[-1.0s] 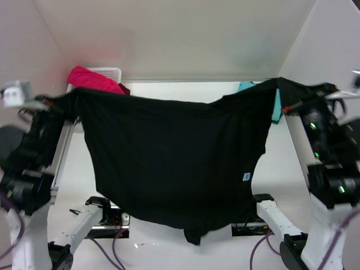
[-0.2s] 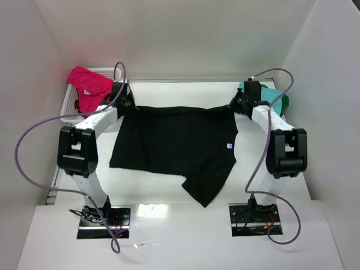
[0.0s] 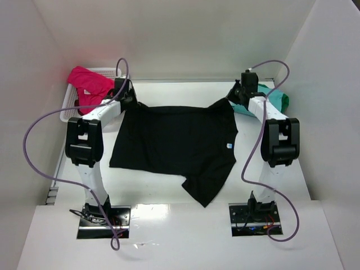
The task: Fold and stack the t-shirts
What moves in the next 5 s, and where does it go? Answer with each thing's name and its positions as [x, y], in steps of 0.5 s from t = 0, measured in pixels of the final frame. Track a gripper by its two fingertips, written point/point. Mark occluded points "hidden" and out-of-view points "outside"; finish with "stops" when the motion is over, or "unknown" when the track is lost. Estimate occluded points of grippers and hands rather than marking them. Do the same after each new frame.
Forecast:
black t-shirt: [178, 145] [176, 139] [175, 138] [175, 140] [174, 144] [174, 145] [174, 145] [174, 145] [174, 145] [174, 145] [177, 142]
robot's left gripper: [137, 105]/[137, 105] [128, 93]/[128, 93] [131, 91]/[131, 91] [129, 101]/[129, 101] [128, 108]/[128, 108] [127, 114]/[127, 114] [127, 114]/[129, 114] [135, 103]/[145, 99] [134, 102]/[145, 99] [143, 108]/[143, 108] [143, 115]/[143, 115]
robot's right gripper: [227, 97]/[227, 97] [228, 93]/[228, 93] [232, 97]/[232, 97] [226, 111]/[226, 111] [226, 126]/[226, 126] [226, 134]/[226, 134] [221, 138]/[227, 143] [221, 119]/[228, 125] [220, 119]/[224, 122] [220, 124]/[220, 124] [218, 114]/[218, 114]

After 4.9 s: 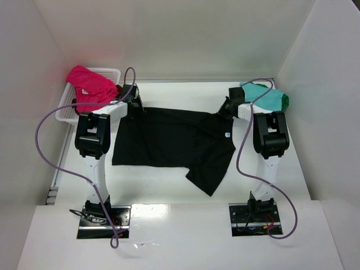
black t-shirt: [177, 142] [177, 141] [177, 140] [177, 141] [177, 142] [177, 142] [177, 142] [178, 140] [180, 136] stops
robot's left gripper: [144, 115]/[144, 115] [143, 115]/[143, 115] [140, 118]/[140, 118] [140, 118]/[140, 118] [140, 118]/[140, 118] [140, 118]/[140, 118] [140, 118]/[140, 118] [141, 119]/[141, 119] [139, 116]/[139, 116] [136, 110]/[138, 110] [133, 104]/[148, 100]
robot's right gripper: [218, 115]/[218, 115] [217, 106]/[217, 106] [217, 109]/[217, 109] [220, 115]/[220, 115] [219, 99]/[219, 99] [204, 113]/[204, 113] [209, 119]/[209, 119] [208, 114]/[208, 114] [211, 105]/[211, 105] [217, 102]/[217, 102] [215, 74]/[230, 80]

